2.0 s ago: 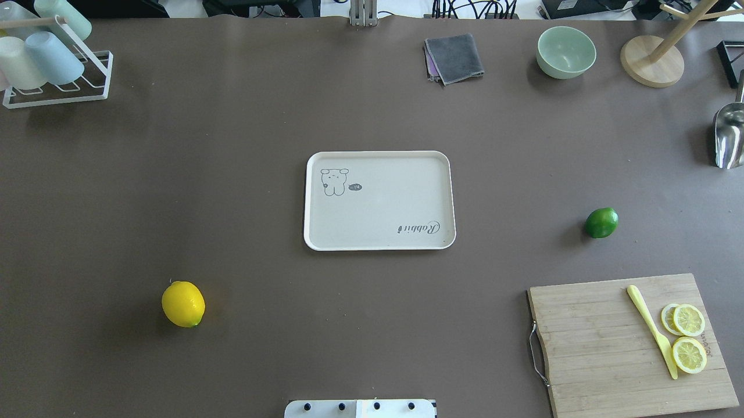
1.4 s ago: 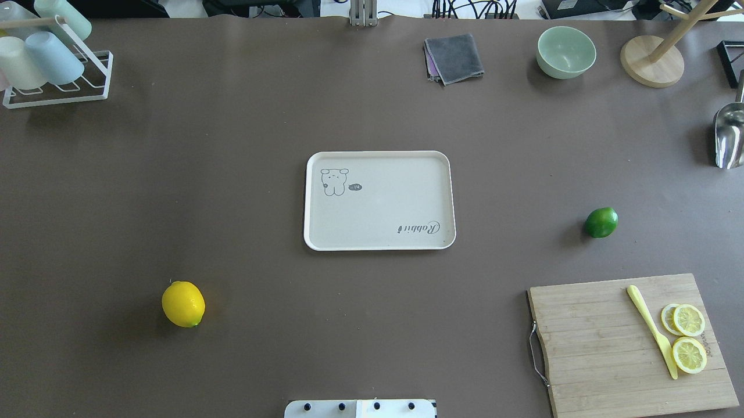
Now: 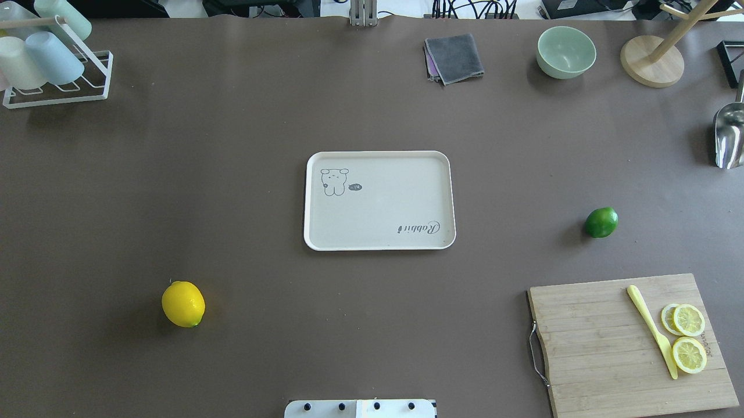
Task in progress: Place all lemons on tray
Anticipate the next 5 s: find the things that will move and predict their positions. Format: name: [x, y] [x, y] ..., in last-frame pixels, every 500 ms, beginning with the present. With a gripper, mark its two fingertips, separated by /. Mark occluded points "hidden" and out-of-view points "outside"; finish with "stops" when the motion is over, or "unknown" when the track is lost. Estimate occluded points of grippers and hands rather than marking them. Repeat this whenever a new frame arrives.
robot's left gripper: outside outside outside outside outside outside outside/[8, 97] outside/[14, 96] outside/[15, 95] outside/[24, 105] outside/[24, 116]
robot's right gripper: outside outside outside outside outside outside [705, 160]/outside [609, 171]/[654, 186] [586, 188]/[630, 202] [585, 193]/[625, 207] [575, 202]/[615, 216]

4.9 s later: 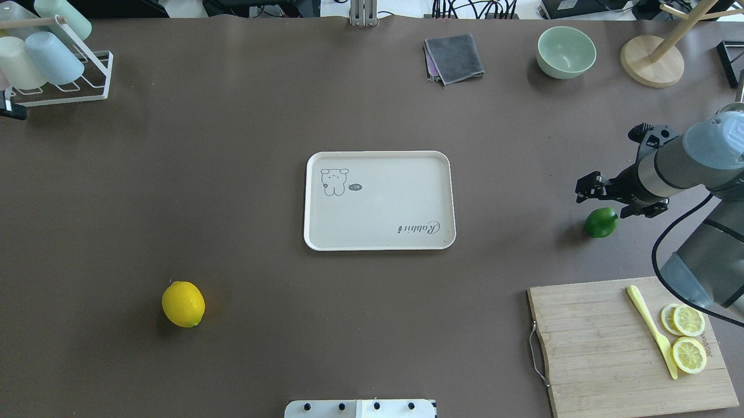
yellow lemon: [183, 303] [183, 303] [183, 303] [183, 303] [183, 303] [183, 303] [183, 303] [183, 303] [186, 303] [185, 303] [206, 297]
green lime: [601, 223] [598, 222] [598, 222] [597, 221] [597, 209] [592, 197] [571, 191] [537, 188] [508, 185] [498, 186] [490, 185]
robot's left gripper: outside/[24, 115] outside/[22, 121] outside/[24, 122] outside/[25, 122] [2, 145]/[43, 132] [57, 203]/[100, 188] [113, 263]/[157, 246] [146, 297]/[190, 280] [166, 308]/[209, 292] [157, 310]/[201, 296] [191, 302]/[223, 291]
robot's right gripper: [577, 200]/[618, 214] [566, 214]/[607, 227] [572, 224]/[610, 236] [577, 227]/[602, 235] [577, 211]/[603, 221] [573, 200]/[600, 210] [551, 195]/[577, 204] [517, 195]/[544, 200] [487, 192]/[515, 195] [479, 193]/[507, 197] [472, 193]/[500, 197]

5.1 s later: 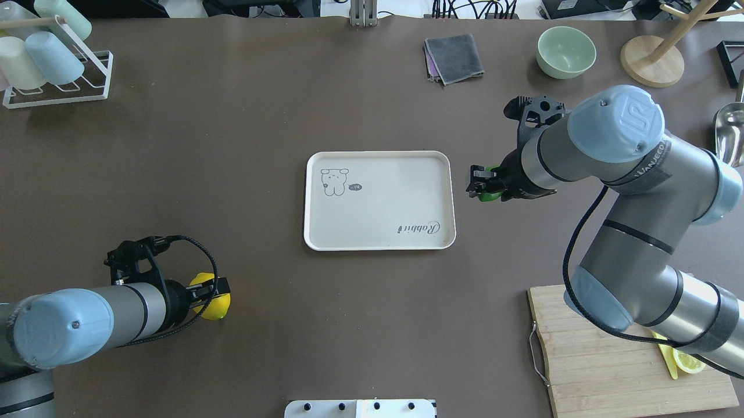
yellow lemon: [209, 296] [257, 254] [311, 212] [340, 189] [341, 184] [342, 186] stops
green lime: [489, 185] [469, 181] [435, 174] [419, 177] [417, 187] stops
robot's left gripper: [193, 299]/[225, 287] [233, 260]/[265, 246] [299, 216]/[330, 202] [324, 192]/[353, 178] [323, 187]/[352, 172] [313, 186]/[352, 168] [234, 135]/[279, 128] [102, 99]/[151, 105] [3, 120]/[55, 130] outside outside
robot's right gripper: [471, 193]/[499, 196] [451, 188]/[479, 191] [417, 180]/[444, 184] [403, 184]/[428, 187] [402, 195]/[427, 197] [393, 185]/[435, 190] [435, 131]/[479, 135] [516, 117]/[560, 116] [596, 127]/[643, 121] [734, 160]/outside outside

